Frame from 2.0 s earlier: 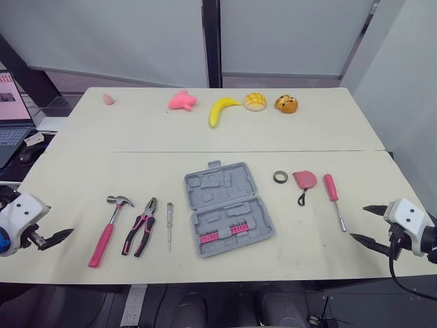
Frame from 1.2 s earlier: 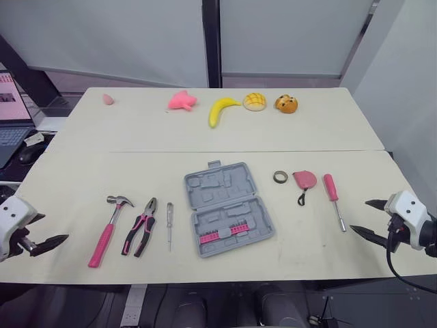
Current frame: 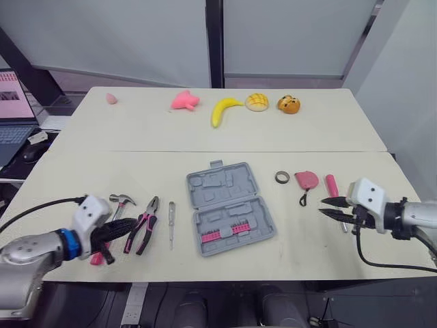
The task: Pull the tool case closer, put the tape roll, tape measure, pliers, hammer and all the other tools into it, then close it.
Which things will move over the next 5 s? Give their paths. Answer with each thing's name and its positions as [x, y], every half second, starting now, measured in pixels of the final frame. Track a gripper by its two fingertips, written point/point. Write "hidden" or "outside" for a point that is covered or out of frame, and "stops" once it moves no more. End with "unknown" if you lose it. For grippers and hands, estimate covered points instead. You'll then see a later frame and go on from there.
grey tool case: [228, 209] [228, 209] [228, 209] [228, 209] [231, 214] [233, 225] [231, 236] [229, 243] [229, 247] stops
left gripper: [135, 219]/[138, 221] [170, 213]/[171, 215] [186, 215]/[187, 217] [195, 209]/[197, 210] [199, 211]/[200, 212] [201, 217]/[202, 219] [199, 226]/[200, 227] [196, 233]/[197, 235] [195, 238]/[196, 240] [195, 239]/[196, 241] [150, 235]/[159, 242]
right gripper: [321, 201]/[318, 209] [279, 183]/[278, 185] [265, 190]/[264, 191] [255, 193]/[254, 195] [260, 205]/[259, 206] [264, 218]/[263, 219] [264, 228]/[264, 230] [263, 234]/[262, 236] [263, 237]/[262, 239] [262, 238]/[262, 239] [297, 227]/[292, 232]

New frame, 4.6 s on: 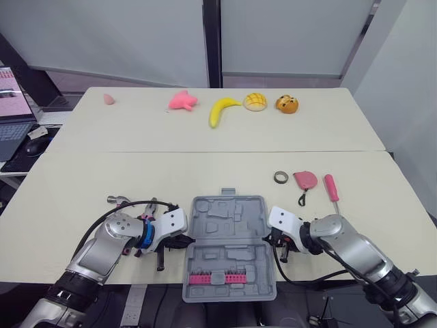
black tape roll: [281, 177] [281, 177] [281, 177] [281, 177] [281, 177] [281, 177] [281, 177] [281, 177] [280, 177] [279, 176] [250, 186]
left gripper: [195, 239]/[196, 241] [139, 234]/[149, 242] [82, 228]/[103, 243] [72, 227]/[95, 243] [73, 228]/[96, 243] [128, 199]/[144, 223] [168, 182]/[180, 212] [196, 175]/[204, 208] [199, 174]/[206, 208] [198, 177]/[205, 210] [173, 187]/[181, 219]
right gripper: [262, 238]/[262, 239] [306, 224]/[300, 230] [349, 210]/[338, 222] [362, 207]/[347, 223] [367, 206]/[348, 226] [332, 187]/[317, 204] [302, 176]/[290, 189] [279, 172]/[268, 183] [278, 175]/[269, 182] [277, 176]/[272, 178] [249, 186]/[244, 189]

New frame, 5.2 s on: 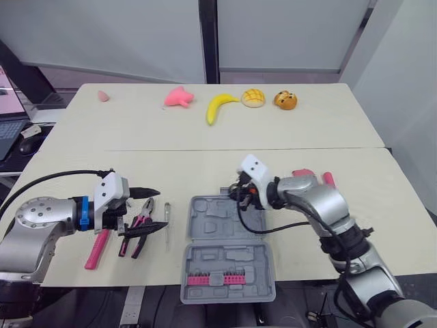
black tape roll: [236, 191] [206, 201] [202, 203] [199, 204] [199, 204] stops
left gripper: [161, 193]/[169, 223] [154, 197]/[160, 228] [158, 197]/[164, 228] [160, 197]/[166, 229] [159, 197]/[165, 229] [157, 198]/[162, 230] [149, 201]/[157, 231] [118, 213]/[131, 238] [86, 226]/[105, 245] [66, 234]/[89, 250] [62, 235]/[86, 251]
right gripper: [234, 191]/[229, 195] [206, 202]/[201, 204] [202, 203]/[196, 207] [199, 204]/[193, 208] [196, 203]/[191, 207] [193, 203]/[189, 206] [208, 203]/[203, 208] [267, 202]/[257, 213] [326, 200]/[310, 218] [363, 198]/[344, 220] [368, 198]/[347, 219]

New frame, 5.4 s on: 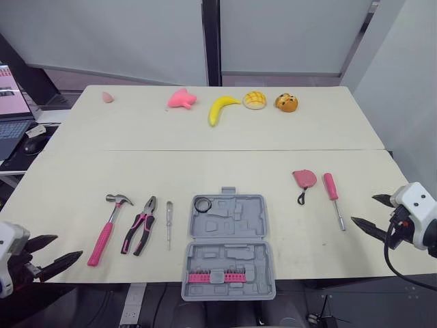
pink tape measure: [305, 180] [305, 180] [305, 180] [305, 180] [305, 180] [305, 182] [303, 195] [300, 221] [298, 234] [296, 246] [295, 254]
left gripper: [58, 236]/[83, 251] [126, 195]/[145, 220] [184, 183]/[192, 218] [206, 179]/[210, 218] [213, 179]/[217, 217] [215, 180]/[220, 218] [213, 191]/[215, 230] [210, 210]/[208, 251] [210, 212]/[208, 255] [210, 214]/[208, 258] [211, 216]/[207, 260]
right gripper: [371, 197]/[350, 217] [349, 200]/[326, 217] [323, 192]/[301, 200] [309, 190]/[294, 193] [304, 190]/[295, 192] [302, 192]/[299, 193] [303, 205]/[299, 206] [303, 232]/[300, 234] [300, 246]/[296, 247] [296, 260]/[292, 261] [301, 271]/[294, 276]

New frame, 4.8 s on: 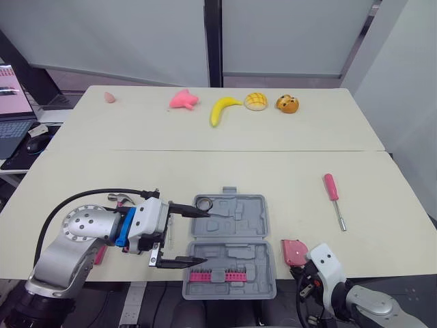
pink tape measure: [295, 254] [295, 254] [295, 254] [295, 254] [295, 254] [294, 250] [279, 224] [264, 207] [256, 208] stops
left gripper: [210, 215]/[208, 260] [211, 217]/[207, 261] [210, 215]/[206, 260] [210, 217]/[206, 262] [211, 215]/[206, 260] [209, 213]/[204, 257] [200, 200]/[200, 239] [196, 193]/[199, 227] [198, 197]/[202, 232] stops
right gripper: [294, 268]/[290, 269] [310, 277]/[300, 287] [305, 234]/[305, 270] [298, 234]/[300, 267] [292, 236]/[295, 268] [289, 235]/[292, 262] [276, 213]/[276, 235] [263, 197]/[262, 216] [256, 198]/[256, 217] [254, 198]/[254, 218] [253, 196]/[252, 217]

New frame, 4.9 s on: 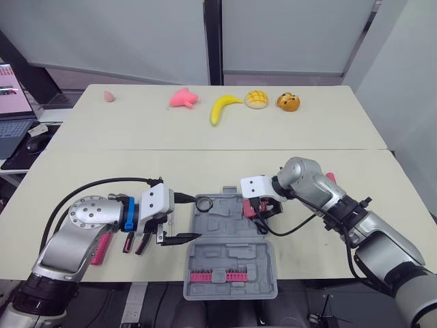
left gripper: [198, 200]/[202, 234] [200, 198]/[204, 232] [202, 197]/[206, 230] [205, 193]/[209, 227] [207, 191]/[210, 225] [206, 190]/[210, 223] [168, 202]/[177, 231] [107, 224]/[124, 244] [78, 238]/[99, 253] [70, 248]/[94, 260] [84, 247]/[111, 256]
right gripper: [253, 197]/[253, 219] [251, 193]/[251, 212] [249, 190]/[248, 206] [249, 188]/[248, 202] [252, 192]/[249, 206] [251, 195]/[248, 208] [287, 198]/[278, 213] [348, 204]/[330, 222] [359, 197]/[340, 220] [338, 182]/[322, 210] [287, 183]/[283, 218]

